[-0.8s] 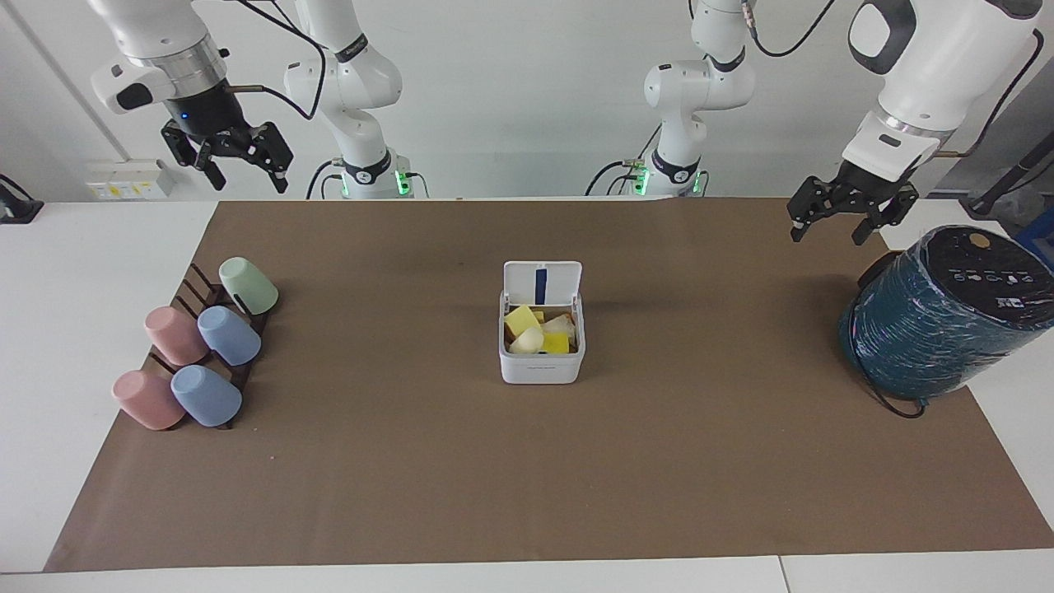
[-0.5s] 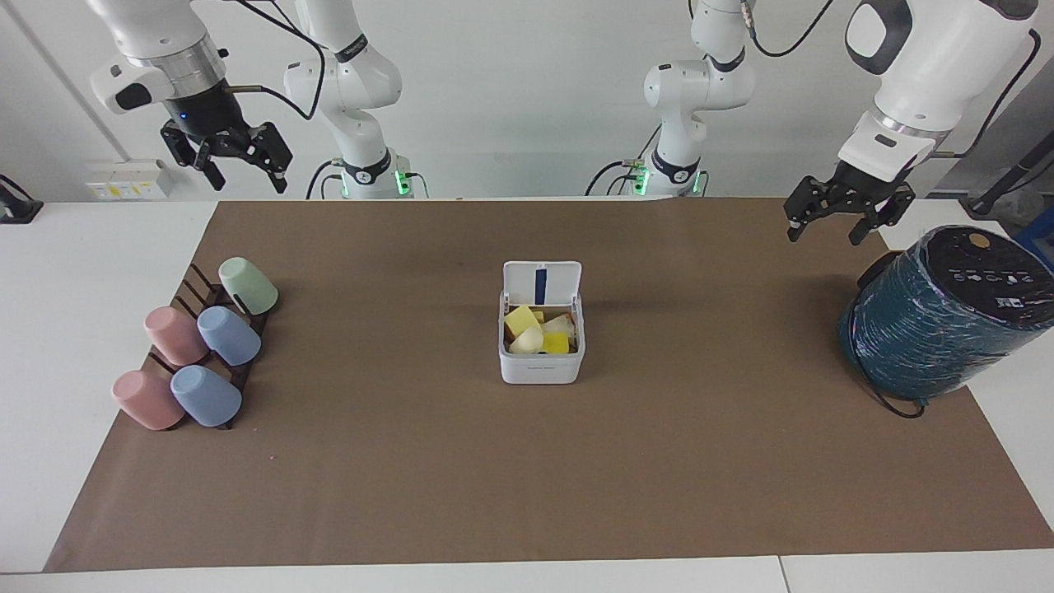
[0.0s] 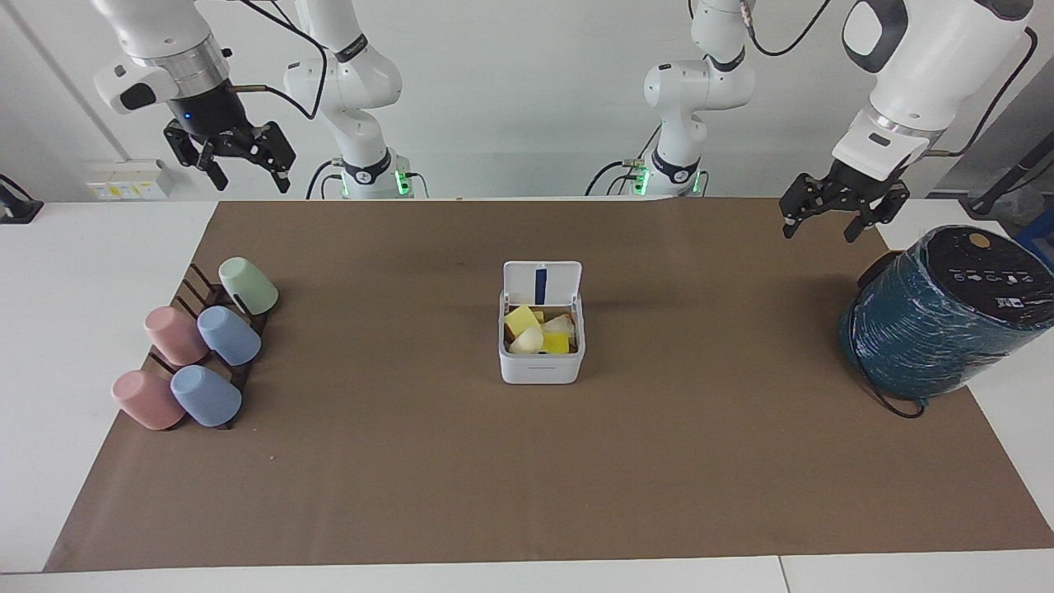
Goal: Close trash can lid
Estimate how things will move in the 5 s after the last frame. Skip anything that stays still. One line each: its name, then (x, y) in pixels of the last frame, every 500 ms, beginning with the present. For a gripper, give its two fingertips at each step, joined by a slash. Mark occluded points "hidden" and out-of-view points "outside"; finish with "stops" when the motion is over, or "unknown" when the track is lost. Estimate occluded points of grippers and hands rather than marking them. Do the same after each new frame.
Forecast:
white trash can lid: (542, 283) (542, 283) (542, 283) (542, 283) (542, 287) (541, 301) (540, 319) stops
robot's left gripper: (791, 233)/(849, 236) (759, 236)/(818, 243) (644, 234)/(699, 242) (553, 226)/(591, 233) (544, 256)/(545, 256) (551, 309)/(551, 309) (559, 348)/(559, 348) (550, 357)/(551, 357) (537, 351)/(539, 351) (544, 326)/(550, 327) (611, 313)/(635, 313)
robot's right gripper: (226, 186)/(284, 189) (231, 200)/(289, 203) (236, 211)/(294, 215) stops

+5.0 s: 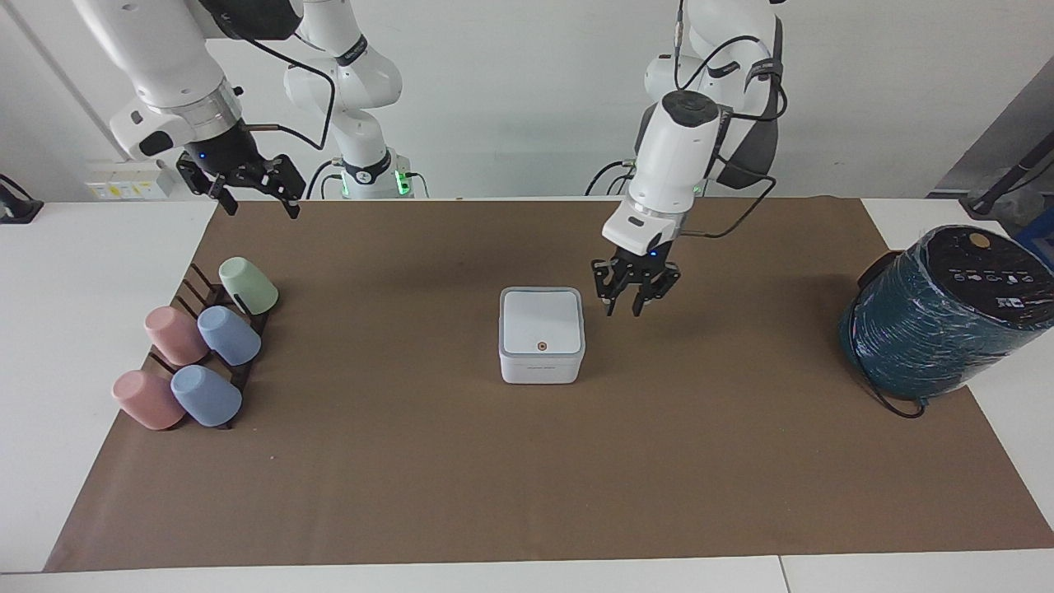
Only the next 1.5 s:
robot's left gripper: (611, 313)/(635, 313) (711, 299)/(764, 298) (801, 243)/(862, 244) (795, 212)/(853, 214)

